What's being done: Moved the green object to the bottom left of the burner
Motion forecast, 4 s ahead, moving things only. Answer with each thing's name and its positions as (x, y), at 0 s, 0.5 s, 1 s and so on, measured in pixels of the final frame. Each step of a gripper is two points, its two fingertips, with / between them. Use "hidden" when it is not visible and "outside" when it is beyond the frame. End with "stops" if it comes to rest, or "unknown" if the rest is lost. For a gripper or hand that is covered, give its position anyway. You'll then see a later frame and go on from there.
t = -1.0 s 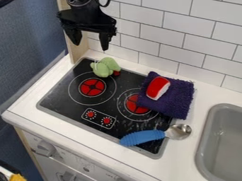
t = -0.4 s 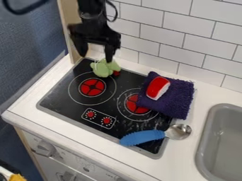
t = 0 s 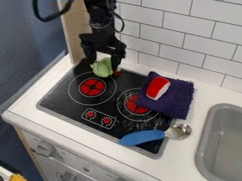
green plush toy: (105, 67) (105, 68) (105, 69) (102, 63) (97, 53) (77, 67) (58, 82) (54, 96) (52, 100)
black robot gripper: (92, 64)/(114, 71) (93, 70)/(112, 76) (95, 75)/(110, 81) (92, 73)/(106, 77) (87, 65)/(102, 67) (69, 80)/(84, 81) (50, 95)/(65, 95) (46, 108)/(61, 109) (37, 114)/(64, 114)

